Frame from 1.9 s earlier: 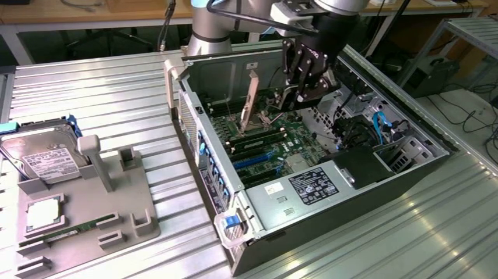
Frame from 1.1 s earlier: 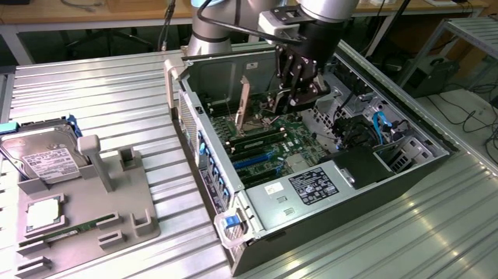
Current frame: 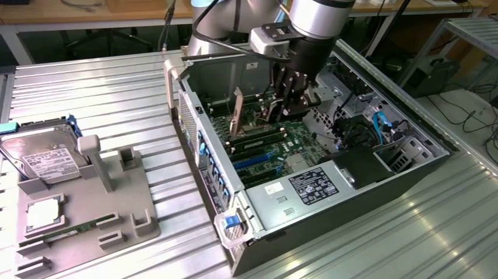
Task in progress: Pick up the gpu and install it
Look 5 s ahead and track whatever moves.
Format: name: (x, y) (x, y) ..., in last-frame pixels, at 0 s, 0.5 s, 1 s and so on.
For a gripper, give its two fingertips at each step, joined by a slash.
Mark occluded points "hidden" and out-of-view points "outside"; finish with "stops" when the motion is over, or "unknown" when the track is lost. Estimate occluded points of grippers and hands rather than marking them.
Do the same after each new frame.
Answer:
graphics card with metal bracket: (272, 112) (272, 115) (271, 118) (269, 121) (267, 124) (266, 127) (264, 131) (260, 137) (257, 141) (256, 144) (255, 146)
gripper: (277, 113)/(282, 119) (278, 115)/(282, 122) (276, 117)/(280, 124) (274, 120)/(279, 127) (270, 125)/(275, 131) (271, 128)/(275, 135) (268, 130)/(272, 137) (265, 136)/(269, 143) (262, 139)/(266, 146) (262, 142)/(266, 149) (260, 144)/(264, 151)

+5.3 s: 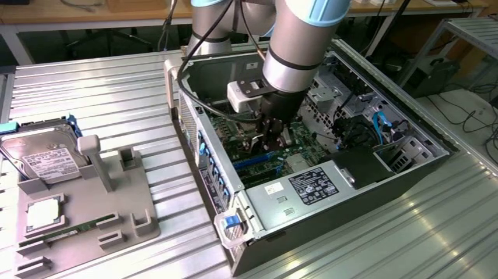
graphics card with metal bracket: (254, 147) (253, 149) (252, 152) (252, 156) stops
gripper: (259, 145)/(263, 152) (258, 146)/(262, 153) (256, 151)/(260, 158) (255, 151)/(259, 158) (253, 156)/(257, 163) stops

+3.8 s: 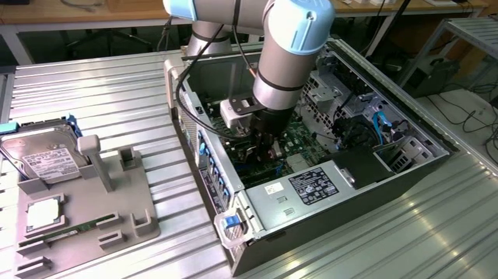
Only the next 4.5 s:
gripper: (253, 155)/(256, 162) (253, 156)/(256, 162) (252, 156)/(256, 163) (252, 154)/(257, 163) (254, 149)/(259, 158) (256, 142)/(261, 152) (258, 135)/(264, 145) (259, 136)/(264, 145) (261, 140)/(261, 140) (261, 140)/(261, 140)

